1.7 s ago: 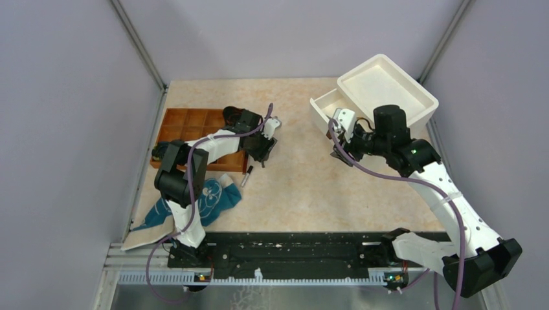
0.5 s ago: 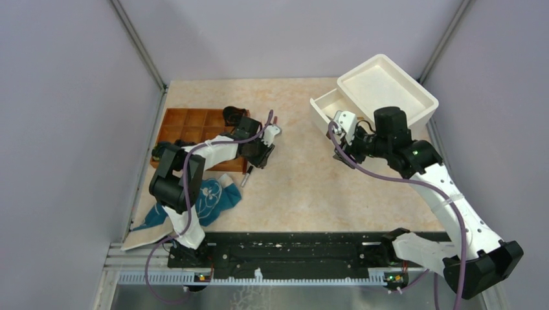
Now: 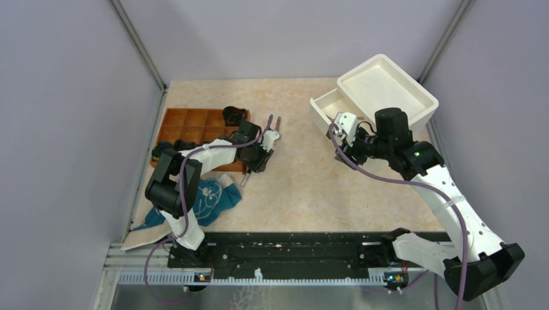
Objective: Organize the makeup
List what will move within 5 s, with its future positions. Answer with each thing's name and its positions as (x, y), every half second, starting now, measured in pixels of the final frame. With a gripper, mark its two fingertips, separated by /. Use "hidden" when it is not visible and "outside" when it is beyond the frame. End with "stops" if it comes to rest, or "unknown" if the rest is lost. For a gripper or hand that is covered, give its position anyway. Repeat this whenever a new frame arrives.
robot's left gripper: (260, 166)/(264, 170) (259, 168)/(262, 171) (259, 170)/(262, 172) (257, 170)/(264, 177) (260, 163)/(269, 170) (260, 161)/(270, 165) (259, 158)/(268, 161) (261, 155)/(266, 156) stops

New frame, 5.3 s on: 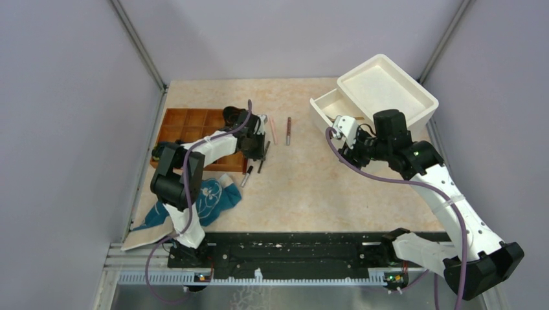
thin black makeup pencil: (264, 157) (265, 141) (286, 124) (322, 115) (341, 114) hidden (346, 125) hidden hidden hidden (357, 119)
white drawer with brown handle: (351, 127) (351, 127) (351, 127) (351, 127) (351, 127) (351, 127) (351, 127) (351, 127) (351, 127) (356, 123) (362, 119)
robot's left gripper: (263, 158)/(264, 158) (264, 144)/(265, 144) (282, 127)/(283, 128) (316, 110)/(316, 111) (338, 119)/(338, 120) (343, 98)/(339, 116) (313, 93)/(318, 122) (229, 101)/(254, 116) (216, 104)/(244, 115) (222, 108)/(248, 120) (224, 108)/(249, 121)
robot's right gripper: (340, 159)/(347, 144) (341, 156)/(347, 141) (345, 137)/(356, 124) (375, 124)/(391, 117) (379, 124)/(395, 118) (377, 125)/(393, 118) (363, 129)/(377, 119) (318, 151)/(323, 133) (312, 156)/(313, 139) (332, 146)/(332, 130) (346, 137)/(345, 121)

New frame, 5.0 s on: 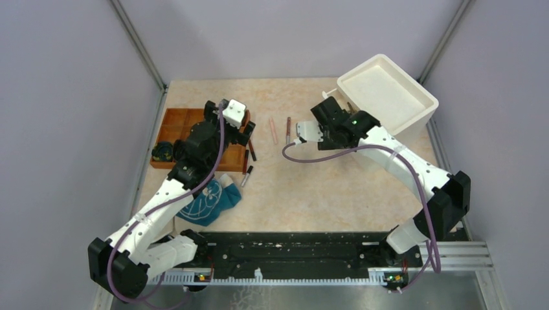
clear tube with black cap: (246, 176) (246, 176) (246, 176) (246, 176) hidden hidden hidden hidden hidden hidden (261, 183)
white drawer with brown handle: (362, 119) (364, 118) (364, 118) (364, 118) (367, 116) (370, 115) (373, 113) stops
robot's left gripper: (224, 108)/(249, 121) (225, 108)/(250, 122) (228, 109)/(252, 124) (224, 108)/(249, 122) (223, 109)/(249, 122) (226, 111)/(249, 127) (238, 149)/(253, 169) (241, 174)/(250, 189) (241, 181)/(248, 191) (244, 183)/(247, 188) (249, 189)/(250, 191)
robot's right gripper: (347, 137)/(346, 121) (357, 135)/(356, 119) (346, 140)/(347, 118) (337, 149)/(337, 129) (351, 143)/(352, 123) (356, 140)/(359, 121) (336, 160)/(342, 139) (327, 174)/(334, 154) stops

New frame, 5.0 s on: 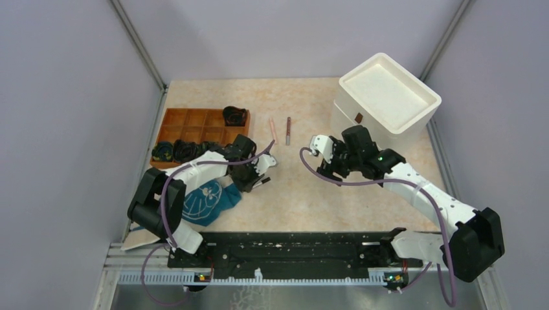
clear tube with black cap: (261, 183) (283, 158) (296, 138) (297, 140) (298, 141) hidden (386, 82) (380, 81) (375, 78) (371, 71) (370, 69)
robot's left gripper: (249, 189)/(250, 191) (272, 164)/(273, 167) (290, 147)/(291, 150) (294, 151)/(294, 153) (294, 141)/(293, 158) (285, 131)/(290, 153) (283, 133)/(289, 154) (283, 134)/(289, 155) (283, 134)/(289, 156) (282, 134)/(289, 156) (279, 131)/(287, 153)
robot's right gripper: (325, 176)/(331, 156) (304, 164)/(309, 141) (290, 149)/(297, 125) (292, 141)/(295, 128) (301, 130)/(302, 128) (375, 86)/(378, 85) (384, 75)/(386, 75) (377, 72)/(380, 75) (374, 69)/(384, 77) stops

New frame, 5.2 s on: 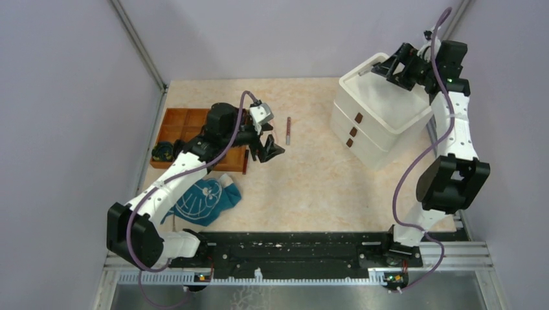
pink makeup pencil: (274, 131) (274, 131) hidden hidden hidden hidden (284, 108) (298, 122) (300, 130) (336, 109) (373, 88)
robot's left gripper: (273, 129)/(284, 150) (263, 130)/(280, 143) (265, 126)/(282, 134) (267, 132)/(279, 136) (268, 132)/(272, 134) (269, 127)/(269, 127) (288, 104)/(288, 104) (297, 125)/(297, 125) (300, 130)/(300, 130) (294, 118)/(299, 136) (289, 116)/(296, 136)
robot's right gripper: (373, 70)/(387, 78) (365, 93)/(383, 89) (359, 122)/(376, 116) (359, 126)/(376, 119) (359, 126)/(376, 119) (361, 122)/(378, 113) (332, 114)/(344, 100) (310, 113)/(314, 105) (308, 111)/(308, 110) (341, 93)/(342, 93) (392, 71)/(393, 71)

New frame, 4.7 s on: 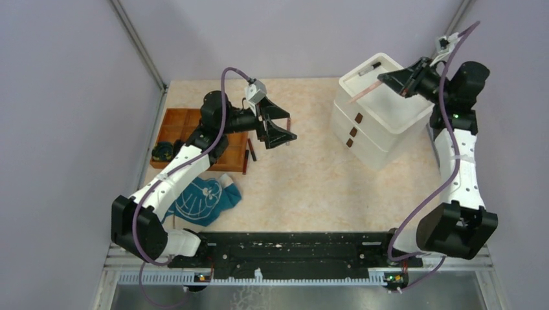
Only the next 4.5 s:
pink makeup pencil: (366, 92) (379, 84) (376, 80) (374, 76) stops
robot's left gripper: (290, 115)/(297, 135) (289, 117)/(296, 136) (288, 118)/(295, 138) (288, 118)/(295, 138) (280, 115)/(292, 134) (273, 125)/(290, 136) (278, 130)/(297, 138) (280, 130)/(296, 137) (284, 135)/(286, 136) (286, 125)/(286, 126)
robot's right gripper: (380, 75)/(381, 75) (395, 70)/(395, 71) (395, 65)/(400, 70) (392, 64)/(400, 72) (393, 65)/(404, 72) (389, 88)/(404, 88) (384, 110)/(400, 109) (382, 116)/(398, 114) (382, 116)/(398, 114) (360, 110)/(375, 104)

